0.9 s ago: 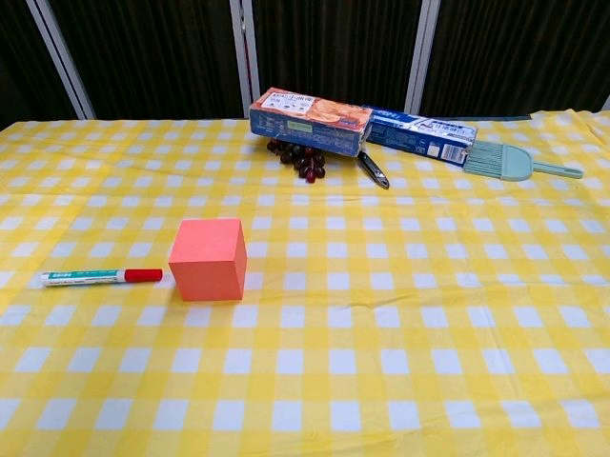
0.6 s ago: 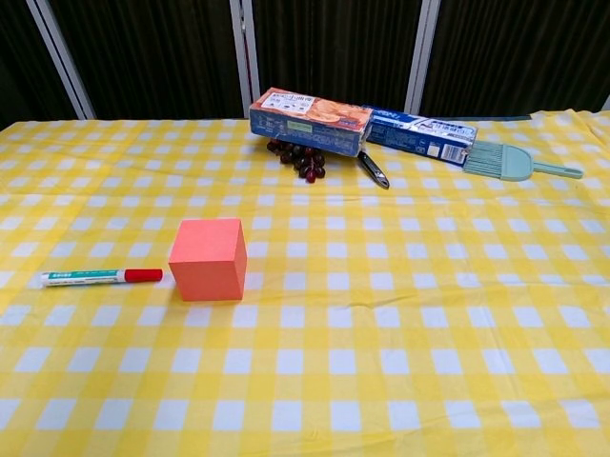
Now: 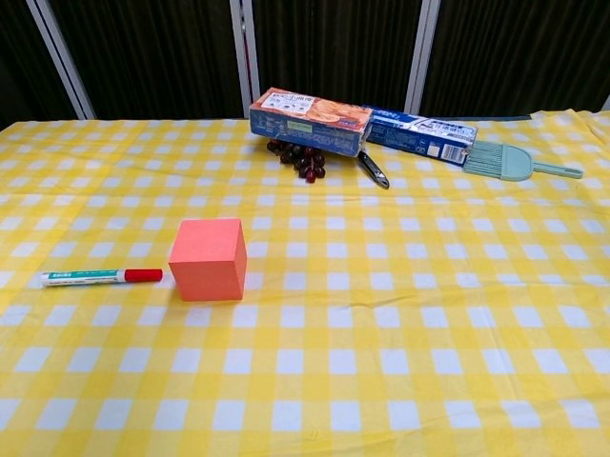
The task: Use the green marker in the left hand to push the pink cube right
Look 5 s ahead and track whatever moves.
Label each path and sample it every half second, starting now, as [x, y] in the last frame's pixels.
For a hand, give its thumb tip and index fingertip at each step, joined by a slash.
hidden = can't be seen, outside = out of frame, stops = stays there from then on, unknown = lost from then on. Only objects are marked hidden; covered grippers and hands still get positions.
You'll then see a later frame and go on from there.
green and white marker with red cap: [102, 277] [102, 277] [102, 277] [100, 278] [100, 272] [112, 262] [144, 265] [182, 267] [216, 265] [244, 264] [248, 263]
pink cube: [209, 260] [209, 260] [209, 260] [209, 260] [209, 260] [209, 260] [226, 263] [267, 269] [301, 273] [331, 277] [340, 280]
five-fingered robot hand: outside [21, 268]/[35, 238] [73, 287]/[83, 261] [81, 288]/[86, 267] [86, 281]/[88, 265] [98, 271]/[100, 255] [129, 273]/[132, 258] [167, 275]/[170, 259] [200, 272]/[202, 257] [226, 271]/[229, 255] [230, 270]/[233, 254]

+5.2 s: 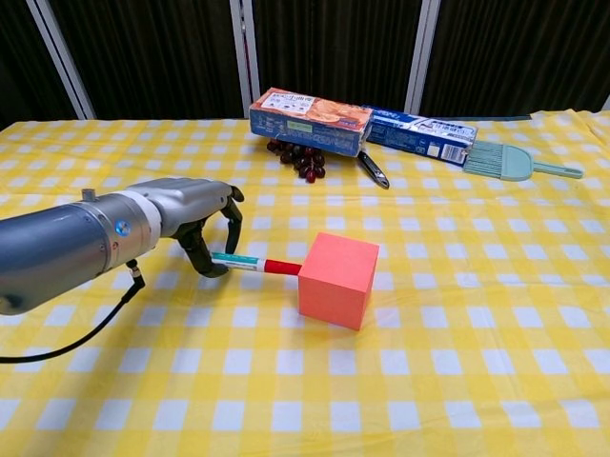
green and white marker with red cap: [244, 263] [274, 273] [313, 278] [356, 281] [380, 282] [385, 279] [402, 282] [409, 282] [337, 267] [230, 252] [174, 253]
pink cube: [337, 281] [364, 286] [406, 292] [452, 300] [480, 305] [485, 307] [502, 312] [530, 321] stops
five-fingered robot hand: [226, 269]/[229, 253] [256, 279]/[259, 264] [293, 283]/[296, 267] [334, 286]/[337, 269] [358, 287]/[361, 270] [363, 284]/[365, 268] [380, 287]/[381, 270] [387, 286]/[389, 269] [318, 271]/[321, 255] [211, 256]/[216, 241] [132, 255]/[151, 213]

